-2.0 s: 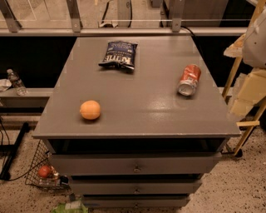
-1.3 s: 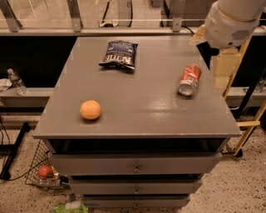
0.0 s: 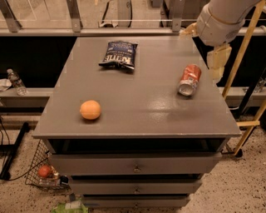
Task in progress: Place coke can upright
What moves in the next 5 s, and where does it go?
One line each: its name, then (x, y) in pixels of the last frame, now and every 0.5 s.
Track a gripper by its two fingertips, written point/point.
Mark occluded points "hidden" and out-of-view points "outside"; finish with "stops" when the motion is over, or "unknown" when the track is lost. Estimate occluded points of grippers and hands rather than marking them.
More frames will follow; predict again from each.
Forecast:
red coke can: (189, 80) (189, 80) (189, 80) (189, 80) (189, 80) (189, 80) (189, 80) (189, 80) (189, 80) (188, 80) (185, 73)
robot gripper: (179, 35)/(215, 82) (180, 41)/(224, 78) (181, 47)/(230, 74) (180, 53)/(233, 71) (176, 58)/(228, 73) (171, 62)/(222, 75) (170, 65)/(216, 76) (168, 67)/(209, 76) (174, 69)/(205, 76) (179, 71)/(201, 76) (175, 63)/(197, 69)

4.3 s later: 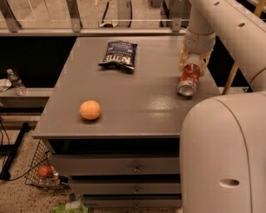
red coke can: (189, 80) (186, 77) (182, 66) (181, 65) (184, 62) (187, 59) (187, 59) (187, 56) stops
robot gripper: (180, 70)/(202, 75) (177, 67)/(199, 73) (172, 55)/(194, 63) (170, 54)/(194, 61) (172, 51)/(194, 55) (174, 48)/(193, 50) (175, 47)/(191, 50) (176, 43)/(192, 46) (176, 44)/(191, 44) (176, 45)/(192, 42) (177, 46)/(193, 41)

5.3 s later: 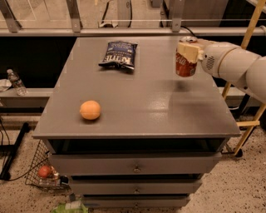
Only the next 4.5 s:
red coke can: (187, 57) (187, 61) (187, 65) (188, 68) (186, 72) (186, 72) (185, 72) (184, 72) stops
robot gripper: (177, 47)/(194, 41) (178, 51)/(195, 46) (178, 55)/(197, 50) (179, 59)/(198, 54) (177, 63)/(198, 58) (176, 63)/(197, 59) (176, 64)/(197, 59) (174, 65)/(198, 59) (169, 67)/(204, 59) (164, 70)/(209, 59)

